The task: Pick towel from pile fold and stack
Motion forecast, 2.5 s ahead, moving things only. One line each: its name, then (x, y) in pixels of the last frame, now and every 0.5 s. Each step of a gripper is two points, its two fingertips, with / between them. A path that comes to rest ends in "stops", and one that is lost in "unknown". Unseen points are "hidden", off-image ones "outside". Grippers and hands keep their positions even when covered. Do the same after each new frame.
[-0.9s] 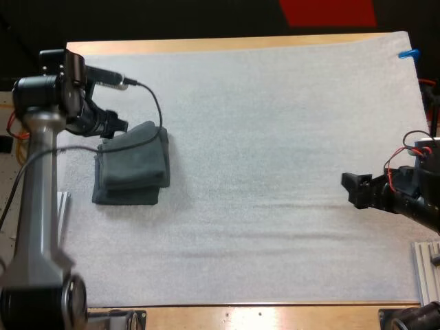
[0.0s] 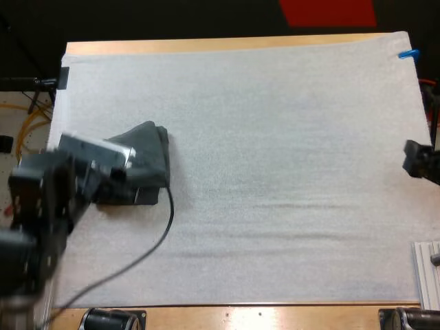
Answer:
robot's left gripper: (79, 152)/(121, 156) (50, 236)/(96, 240) (58, 286)/(101, 290) (66, 250)/(108, 254) (87, 228)/(125, 231) (88, 232)/(125, 234)
robot's right gripper: (410, 149)/outside (432, 206)/outside (412, 250)/outside (413, 233)/outside (399, 228)/outside (394, 234)/outside

